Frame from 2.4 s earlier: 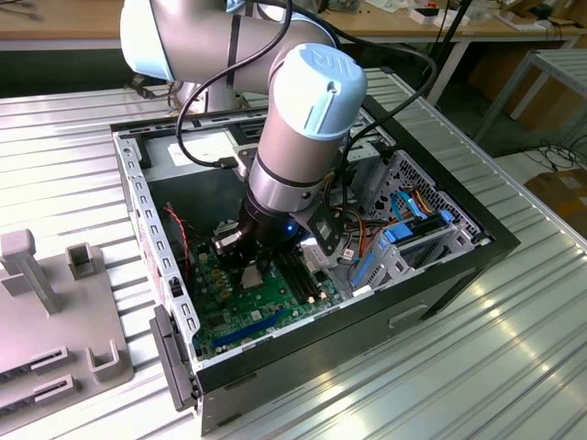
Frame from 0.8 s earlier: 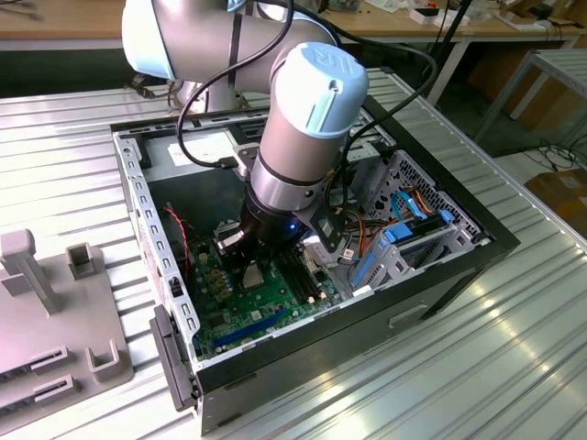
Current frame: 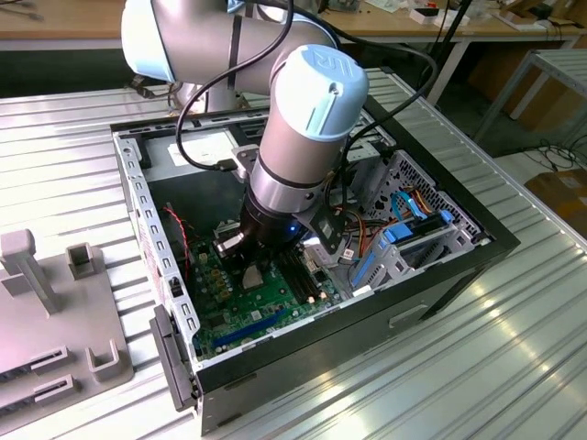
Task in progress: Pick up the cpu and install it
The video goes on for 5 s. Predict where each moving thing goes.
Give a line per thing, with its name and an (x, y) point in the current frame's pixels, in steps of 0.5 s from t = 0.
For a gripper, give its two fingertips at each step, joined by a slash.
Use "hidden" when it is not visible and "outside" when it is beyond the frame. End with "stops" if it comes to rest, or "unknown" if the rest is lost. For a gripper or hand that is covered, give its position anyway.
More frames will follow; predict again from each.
gripper: (261, 269)/(239, 277) (261, 268)/(239, 277) (260, 267)/(239, 277) (260, 267)/(239, 276) (266, 265)/(241, 276) (267, 264)/(241, 275) (267, 263)/(241, 273) (267, 264)/(241, 274) (267, 263)/(242, 273) (261, 264)/(248, 270) (255, 266)/(254, 266)

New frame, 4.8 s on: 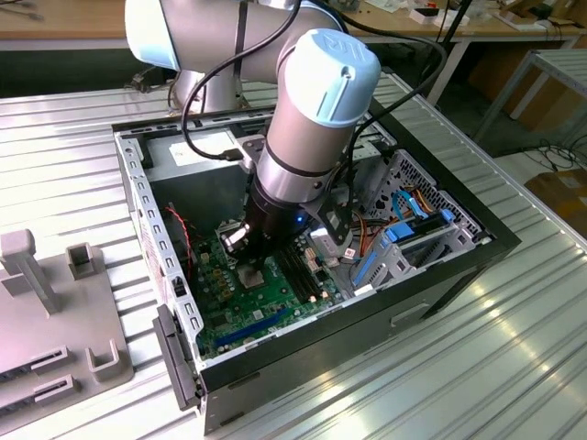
gripper: (256, 266)/(254, 267) (254, 266)/(254, 266) (250, 268)/(250, 268) (250, 268)/(250, 269) (250, 268)/(250, 269) (250, 268)/(250, 268) (251, 264)/(251, 264) (253, 262)/(253, 263) (259, 259)/(258, 259) (262, 257)/(262, 258) (263, 257)/(262, 257)

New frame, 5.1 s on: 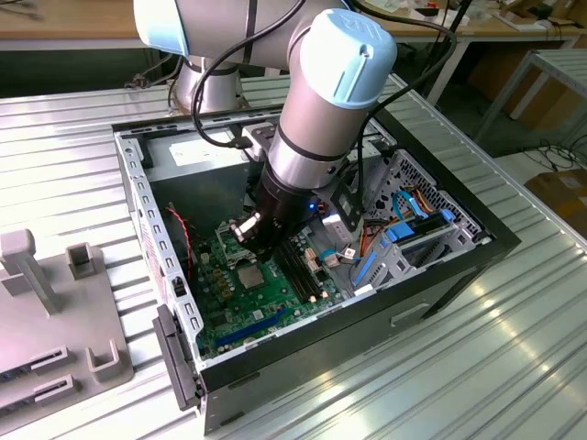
gripper: (263, 257)/(263, 257) (263, 257)/(263, 257) (263, 257)/(263, 257) (263, 257)/(263, 257) (264, 253)/(264, 253) (267, 251)/(267, 252) (268, 250)/(268, 250) (270, 246)/(270, 246) (271, 240)/(271, 240) stops

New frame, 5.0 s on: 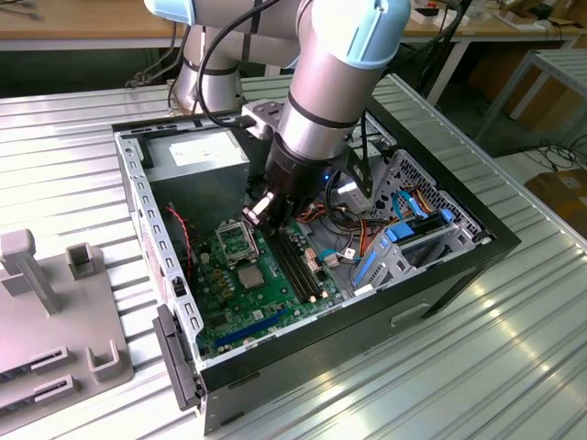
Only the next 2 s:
gripper: (271, 239)/(271, 239) (273, 239)/(273, 239) (276, 235)/(276, 235) (276, 230)/(276, 230) (275, 225)/(275, 225)

